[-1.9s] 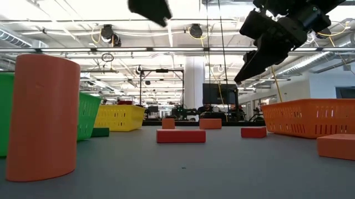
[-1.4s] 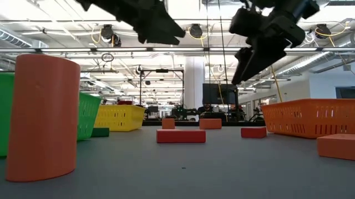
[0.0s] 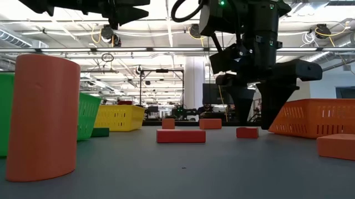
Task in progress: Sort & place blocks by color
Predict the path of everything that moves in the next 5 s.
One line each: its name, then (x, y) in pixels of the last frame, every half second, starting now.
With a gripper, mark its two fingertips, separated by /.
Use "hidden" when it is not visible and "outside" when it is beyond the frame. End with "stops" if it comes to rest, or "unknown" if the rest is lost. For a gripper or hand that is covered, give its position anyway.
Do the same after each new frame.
red rectangular block: (247, 133) (246, 133) (246, 133) (263, 118) (281, 103) (298, 88) hidden hidden hidden hidden hidden
robot's right gripper: (266, 130)/(245, 126) (259, 132)/(238, 127) (260, 143)/(241, 136) (253, 136)/(244, 133) (256, 68)/(251, 69) (295, 92)/(291, 91) (302, 103)/(295, 103) (251, 60)/(243, 68) (213, 88)/(202, 93) (196, 103)/(184, 107) (188, 115)/(179, 117)

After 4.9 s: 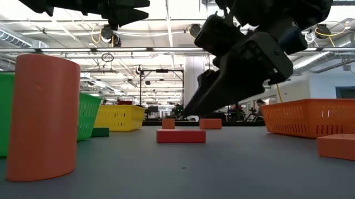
red rectangular block: (181, 136) (181, 136) (181, 136) (181, 125) (211, 94) hidden hidden hidden hidden hidden hidden
robot's right gripper: (192, 113)/(183, 115) (189, 121)/(181, 120) (189, 145)/(180, 137) (185, 140)/(181, 136) (214, 90)/(211, 88) (266, 76)/(265, 77) (291, 95)/(291, 95) (299, 102)/(298, 103) (278, 79)/(274, 84) (233, 58)/(235, 61) (209, 65)/(212, 69)

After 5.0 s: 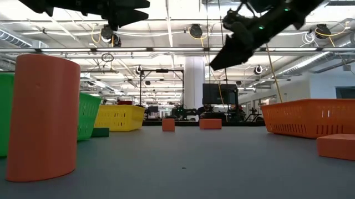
small orange block: (169, 125) (169, 125) (169, 125) (169, 125) (169, 125) (171, 125) (165, 112) (142, 68) (131, 70) (123, 82) (123, 98)
robot's right gripper: (209, 65)/(212, 69) (170, 84)/(177, 86) (163, 115)/(173, 114) (160, 119)/(173, 119) (159, 120)/(171, 120) (162, 127)/(169, 126) (156, 113)/(162, 113) (134, 65)/(140, 69) (120, 66)/(127, 71) (119, 78)/(126, 81) (115, 89)/(125, 91)

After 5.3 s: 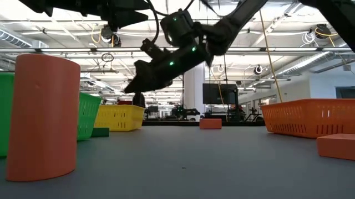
thick orange rectangular block: (210, 124) (210, 124) (210, 124) (210, 124) (210, 124) (214, 124) (205, 121) (176, 80) (168, 52) (167, 29) (166, 15)
robot's left gripper: (149, 17)/(149, 6) (149, 18)/(149, 7) (149, 16)/(149, 5) (149, 16)/(149, 5) (149, 16)/(149, 5) (149, 16)/(149, 5) (149, 16)/(149, 5) (148, 17)/(150, 7) (148, 12)/(150, 2) (159, 8)/(163, 0) (161, 10)/(165, 2)
robot's right gripper: (126, 92)/(135, 92) (179, 83)/(181, 80) (212, 104)/(210, 101) (207, 109)/(205, 106) (209, 123)/(207, 120) (214, 128)/(212, 126) (206, 127)/(204, 125) (168, 85)/(168, 85) (162, 17)/(163, 21) (161, 12)/(162, 16) (160, 9)/(161, 13)

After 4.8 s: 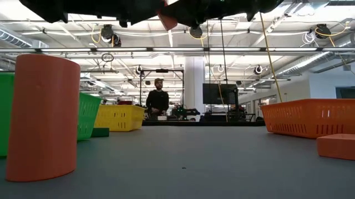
thick orange rectangular block: (166, 15) (166, 15) (164, 21) (154, 40) (128, 66) hidden hidden hidden hidden hidden hidden
robot's left gripper: (160, 11)/(164, 3) (162, 10)/(165, 1) (163, 9)/(165, 5) (154, 30)/(156, 27) (125, 68)/(129, 65) (124, 81)/(132, 75) (135, 67)/(144, 57) (144, 48)/(150, 39) (147, 37)/(151, 27) (143, 16)/outside (138, 11)/outside
robot's right gripper: (161, 10)/(161, 14) (160, 8)/(161, 12) (160, 11)/(163, 19) (168, 39)/(172, 46) (181, 68)/(185, 74) (188, 67)/(188, 78) (191, 40)/(191, 47) (246, 23)/(229, 37) (299, 78)/(259, 82) outside/(293, 113) outside/(305, 147)

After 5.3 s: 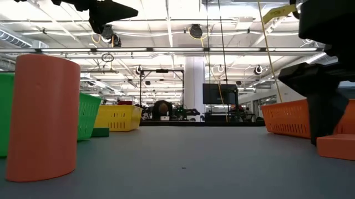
flat orange block: (339, 146) (260, 85) (216, 48) (196, 26) (176, 4) (176, 6) (175, 9) (175, 12) (164, 29) (132, 52) hidden
robot's left gripper: (138, 11)/outside (140, 7)/outside outside (161, 9)/(160, 2) outside (168, 0)/outside outside outside (172, 18)/(175, 17) (134, 55)/(139, 57) (129, 87)/(134, 88)
robot's right gripper: outside/(319, 148) (301, 121)/(281, 116) outside outside (170, 1)/(171, 0) (169, 4)/(171, 5) (170, 10)/(171, 10) (169, 8)/(170, 9) (172, 28)/(179, 27) (178, 38)/(186, 34) (178, 38)/(186, 34)

